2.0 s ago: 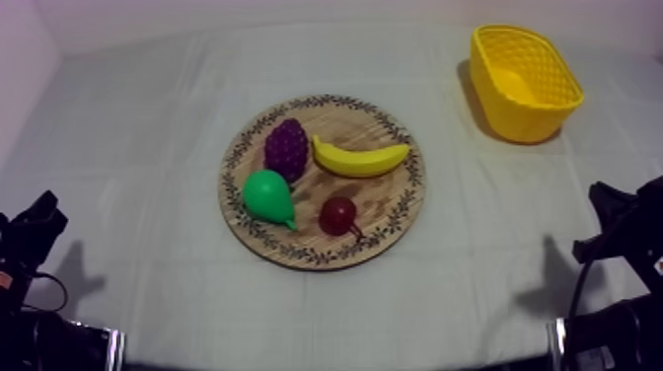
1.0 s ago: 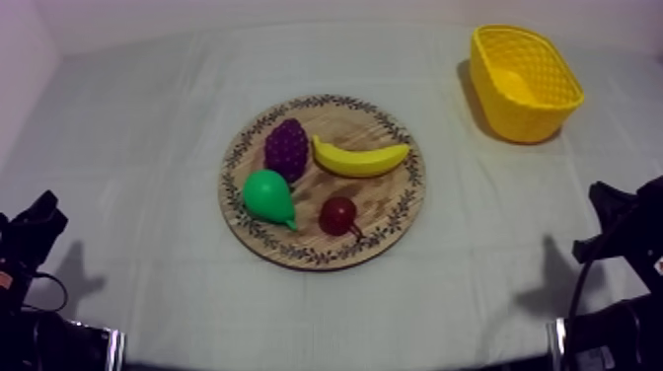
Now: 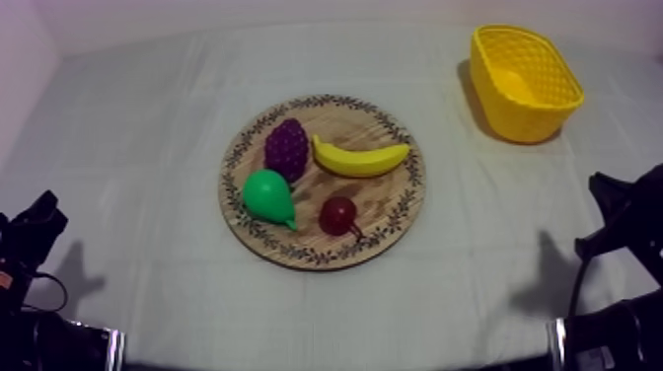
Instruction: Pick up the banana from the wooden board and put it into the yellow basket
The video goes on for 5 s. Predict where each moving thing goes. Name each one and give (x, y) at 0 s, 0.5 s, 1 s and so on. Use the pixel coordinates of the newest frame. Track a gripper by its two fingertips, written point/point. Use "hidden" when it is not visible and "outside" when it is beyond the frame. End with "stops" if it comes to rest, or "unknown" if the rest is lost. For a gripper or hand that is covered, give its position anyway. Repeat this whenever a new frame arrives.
robot's right gripper: (592, 183)/(593, 182) (610, 115)/(611, 115) (576, 23)/(577, 23) outside (453, 11)/(453, 10) (420, 33)/(420, 32) (406, 61)/(421, 24) (394, 100)/(414, 39) (369, 140)/(385, 83) (361, 177)/(371, 128) (354, 179)/(362, 145)

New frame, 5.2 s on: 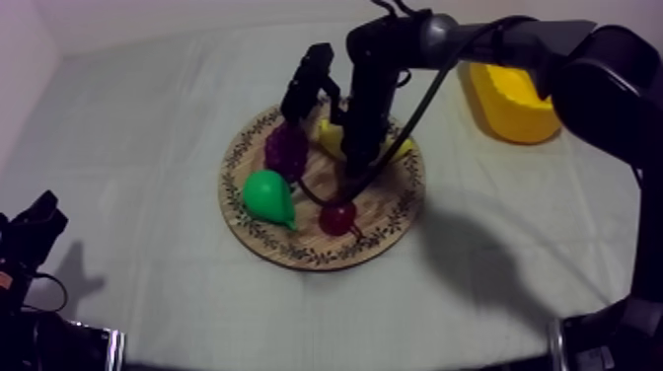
yellow toy banana: (364, 145) (393, 74) (449, 21) (500, 24) (532, 62) (533, 86) (527, 98) stops
robot's right gripper: (355, 169)/(360, 152) (372, 118)/(379, 102) (431, 21)/(446, 11) (484, 17)/(502, 13) (521, 39)/(538, 38) (515, 67)/(551, 62) (551, 49)/(563, 49) (592, 71)/(593, 71) (580, 161)/(581, 161) (585, 186)/(586, 186) (588, 187)/(588, 186)

